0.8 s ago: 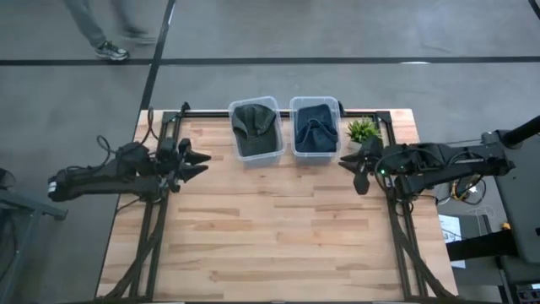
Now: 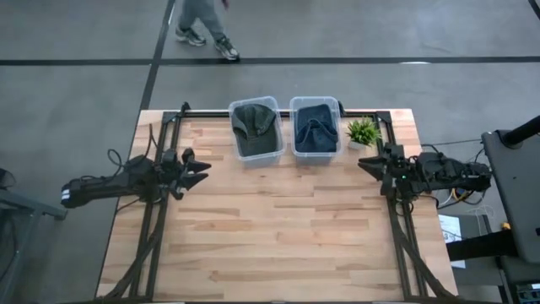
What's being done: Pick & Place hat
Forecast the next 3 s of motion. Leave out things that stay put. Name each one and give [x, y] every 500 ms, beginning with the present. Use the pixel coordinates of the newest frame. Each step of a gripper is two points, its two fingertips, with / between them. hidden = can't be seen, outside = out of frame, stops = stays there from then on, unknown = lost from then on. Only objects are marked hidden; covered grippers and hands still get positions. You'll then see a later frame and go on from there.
robot's right gripper: [358, 164]/[358, 161] [345, 173]/[345, 170] stops

